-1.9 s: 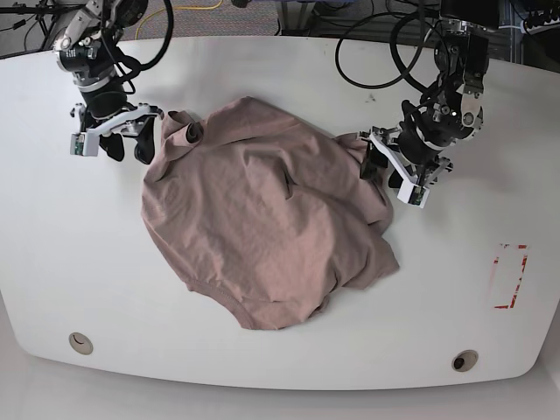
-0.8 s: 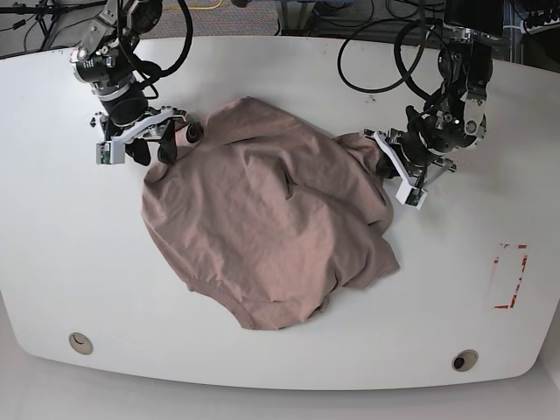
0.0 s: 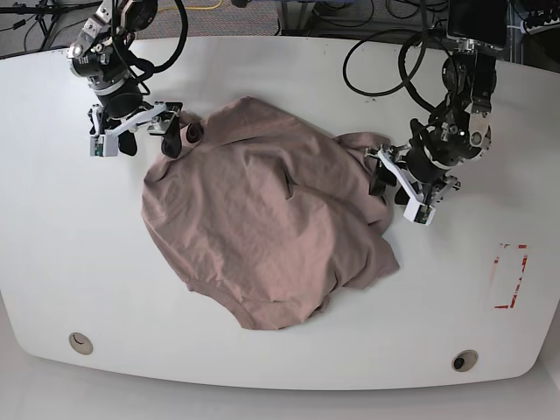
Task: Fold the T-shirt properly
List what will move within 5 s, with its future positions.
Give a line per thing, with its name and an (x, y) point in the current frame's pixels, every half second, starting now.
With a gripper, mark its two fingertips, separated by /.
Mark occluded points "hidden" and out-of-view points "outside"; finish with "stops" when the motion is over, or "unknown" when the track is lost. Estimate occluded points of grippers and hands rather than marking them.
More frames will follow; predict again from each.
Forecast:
robot's left gripper: (396, 204)/(374, 197) (391, 215)/(368, 209) (379, 207)/(350, 200) (372, 201)/(345, 194) (376, 206)/(350, 200) (379, 208)/(352, 203) (362, 207)/(337, 203) (356, 204)/(354, 204) (367, 211)/(348, 207) (370, 199)/(357, 196) (362, 207)/(336, 198)
robot's right gripper: (172, 157)/(135, 154) (176, 162)/(139, 160) (180, 168)/(143, 166) (183, 161)/(148, 158) (184, 160)/(149, 157) (184, 160)/(149, 157) (184, 160)/(149, 157) (184, 161)/(149, 158) (185, 160)/(151, 158) (185, 164)/(153, 162) (190, 178)/(156, 178)

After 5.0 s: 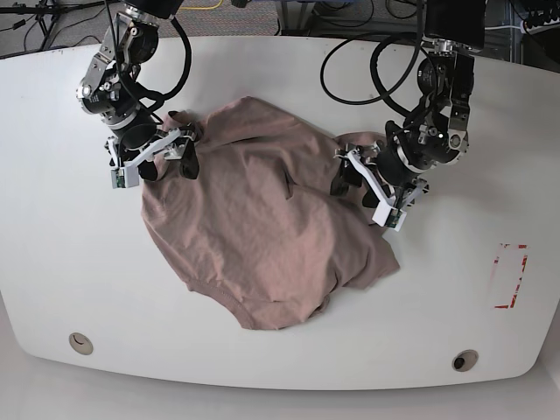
robot's left gripper: (362, 207)/(336, 198) (348, 196)/(318, 184) (368, 166)/(336, 152) (368, 168)/(336, 154) (368, 173)/(335, 159) (370, 173)/(337, 160) (371, 173)/(338, 160) (374, 174)/(341, 160) (381, 176)/(348, 164) (392, 182)/(359, 170) (405, 184)/(369, 170)
robot's right gripper: (190, 178)/(156, 178) (183, 159)/(148, 158) (178, 156)/(144, 156) (177, 160)/(143, 159) (169, 181)/(134, 181) (155, 210)/(123, 207) (150, 230)/(121, 224) (157, 240)/(131, 232) (183, 246)/(158, 237) (180, 240)/(165, 235) (170, 233)/(169, 233)

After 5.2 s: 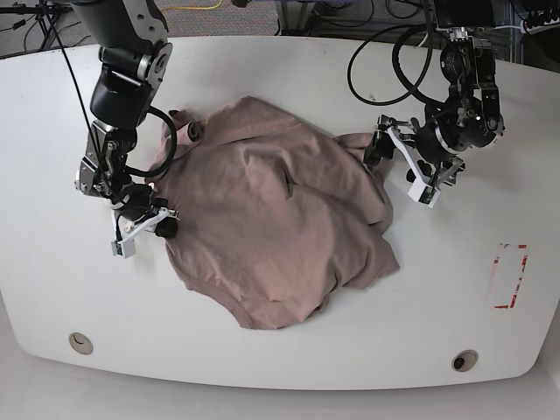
dusty pink T-shirt: (270, 213) (270, 213) (270, 213) (270, 213) (268, 212) (268, 213) (275, 218) (292, 229) (311, 242) (333, 288) (340, 302)
robot's left gripper: (406, 181)/(369, 167) (404, 162)/(369, 150) (395, 163)/(360, 150) (382, 156)/(364, 149) (370, 155)/(369, 155) (384, 167)/(383, 166) (422, 184)/(421, 183) (486, 203)/(485, 202) (506, 228)/(505, 228) (532, 285)/(531, 285) outside
robot's right gripper: (171, 233)/(169, 233) (170, 233)/(169, 233) (170, 233)/(169, 233) (170, 233)/(169, 233) (169, 234)/(168, 234) (160, 231)/(159, 231) (146, 251)/(144, 251) (139, 270)/(138, 270) (134, 303)/(132, 303) (148, 364)/(146, 364) outside

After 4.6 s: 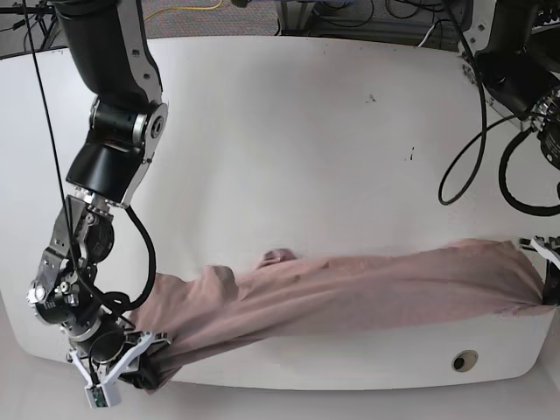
dusty pink T-shirt: (337, 299) (341, 302) (345, 306) (339, 268) (330, 220) (333, 189) (335, 182) (335, 175) (336, 172) (337, 169) (337, 166)
robot's left gripper: (543, 300)/(542, 300) outside outside (552, 252)/(551, 252) (537, 174)/(536, 174) (534, 139)/(533, 138) (531, 123)/(530, 123) (530, 112)/(529, 112) (529, 105)/(528, 104) (529, 104)/(528, 104) (542, 107)/(514, 99)
robot's right gripper: (149, 378)/(147, 378) outside (124, 385)/(122, 386) (137, 300)/(135, 300) (141, 212)/(139, 212) (153, 162)/(151, 163) (159, 146)/(157, 146) (160, 135)/(158, 135) (161, 128)/(159, 129) (166, 127)/(152, 130) (168, 127)/(152, 131)

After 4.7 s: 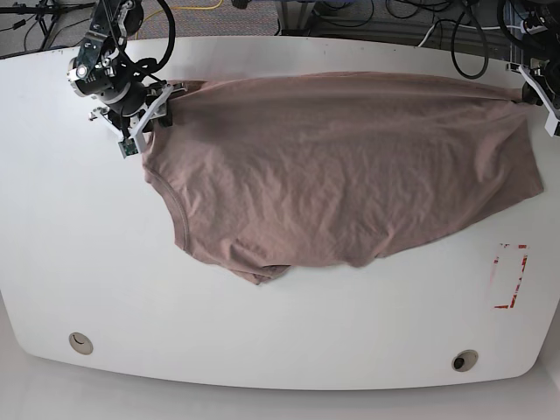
robot's left gripper: (529, 104)/(527, 104) (545, 106)/(510, 96) (556, 114)/(521, 105) outside outside outside outside outside/(554, 175) (555, 178)/(527, 184) (556, 178)/(528, 184) (544, 177)/(517, 183)
robot's right gripper: (167, 126)/(151, 130) (171, 127)/(155, 130) (182, 138)/(142, 146) (183, 180)/(140, 186) (186, 241)/(147, 241) (209, 247)/(174, 247) (229, 250)/(194, 251) (219, 245)/(210, 245) stops

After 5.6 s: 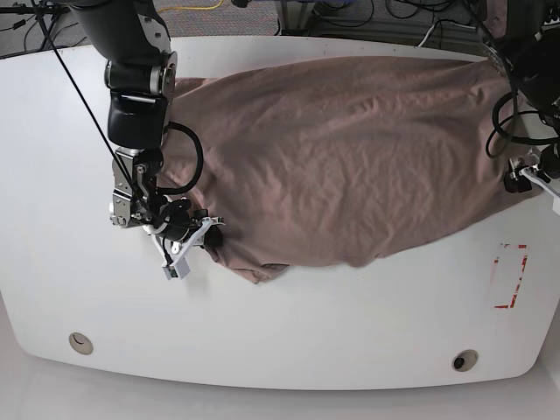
dusty pink T-shirt: (340, 160) (338, 159) (336, 158) (317, 173) (297, 188) (314, 268) (329, 361) (389, 367) (414, 327) (398, 319) (389, 306)
robot's left gripper: (536, 181)/(509, 188) (511, 188)/(503, 189) (498, 195)/(497, 195) (483, 212)/(482, 212) (488, 277)/(487, 276) (522, 363)/(520, 363) outside outside (511, 403)/(509, 403) (485, 381)/(484, 381) (497, 312)/(496, 311)
robot's right gripper: (217, 244)/(213, 244) (217, 244)/(213, 244) (213, 244)/(209, 245) (189, 262)/(184, 263) (137, 279)/(132, 280) (109, 345)/(103, 345) outside outside (66, 382)/(61, 383) (83, 342)/(77, 344) (150, 317)/(130, 322)

